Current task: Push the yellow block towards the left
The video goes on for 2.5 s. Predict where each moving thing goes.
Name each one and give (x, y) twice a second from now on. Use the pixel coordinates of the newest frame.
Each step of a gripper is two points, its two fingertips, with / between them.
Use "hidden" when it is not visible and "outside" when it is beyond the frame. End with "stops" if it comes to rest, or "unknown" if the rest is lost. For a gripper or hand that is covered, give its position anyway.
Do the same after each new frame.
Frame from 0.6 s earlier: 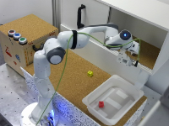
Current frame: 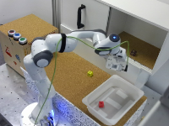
robot gripper: (122, 61)/(115, 58) (118, 64)/(110, 61) (113, 68)/(106, 64) (112, 69)/(105, 65) (109, 71)/(102, 67) (107, 72)/(100, 68)

